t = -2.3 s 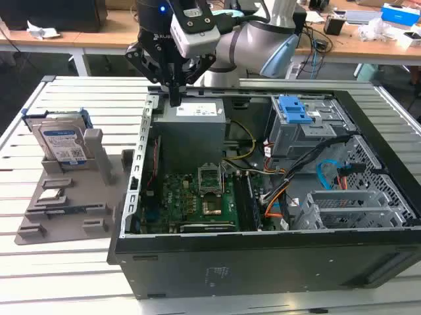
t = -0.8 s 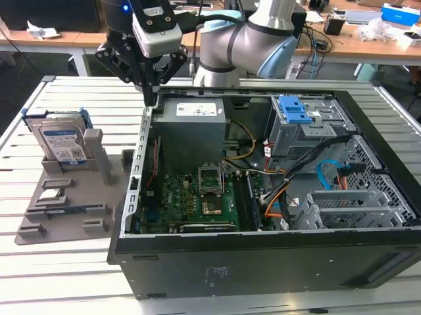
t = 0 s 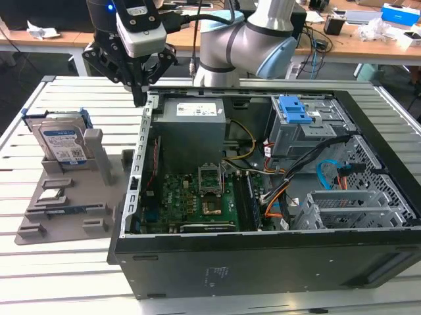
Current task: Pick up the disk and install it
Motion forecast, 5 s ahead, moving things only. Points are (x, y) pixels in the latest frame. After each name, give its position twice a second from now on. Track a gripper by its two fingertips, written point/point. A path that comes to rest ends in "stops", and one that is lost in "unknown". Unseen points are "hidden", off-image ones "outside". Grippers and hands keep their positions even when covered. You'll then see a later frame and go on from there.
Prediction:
black two-finger gripper: (137, 106)/(143, 105) (131, 106)/(137, 105) (125, 106)/(131, 105) (119, 106)/(125, 105) (113, 106)/(119, 105) (107, 106)/(112, 105) (101, 106)/(107, 105) (95, 106)/(101, 105) (90, 106)/(96, 105) (85, 106)/(91, 105) (78, 106)/(84, 105)

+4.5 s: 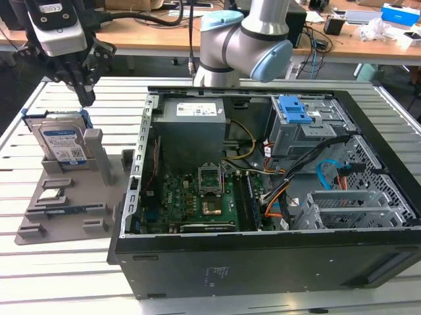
black two-finger gripper: (85, 106)/(91, 105) (78, 106)/(84, 105) (71, 106)/(77, 105) (63, 106)/(69, 105) (59, 106)/(65, 105) (55, 106)/(61, 105) (50, 106)/(56, 105) (44, 106)/(50, 105) (39, 106)/(45, 105) (34, 106)/(40, 105) (30, 106)/(36, 104)

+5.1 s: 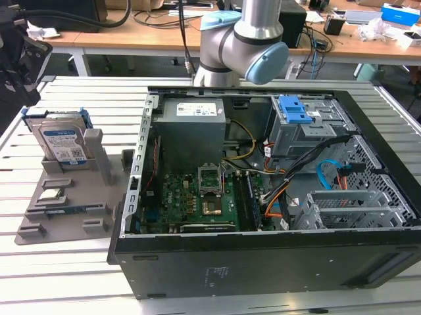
black two-finger gripper: (29, 106)/(35, 104) (25, 106)/(31, 104) (20, 106)/(26, 104) (13, 106)/(19, 104) (11, 106)/(17, 104) stops

